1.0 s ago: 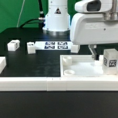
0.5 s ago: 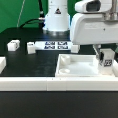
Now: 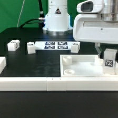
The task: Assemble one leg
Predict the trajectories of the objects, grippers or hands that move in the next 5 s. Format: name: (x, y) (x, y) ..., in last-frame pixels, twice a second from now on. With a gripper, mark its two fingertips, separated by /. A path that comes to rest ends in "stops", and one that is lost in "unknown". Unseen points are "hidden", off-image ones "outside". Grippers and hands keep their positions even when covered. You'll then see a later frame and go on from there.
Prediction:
robot gripper: (102, 57)/(117, 58) (103, 56)/(114, 60) (103, 55)/(112, 61) (102, 55)/(114, 62) (100, 57)/(117, 62) (97, 59)/(117, 60) (97, 59)/(117, 57) (102, 59)/(117, 57) (102, 58)/(117, 58) (101, 57)/(115, 59) (105, 56)/(113, 61)

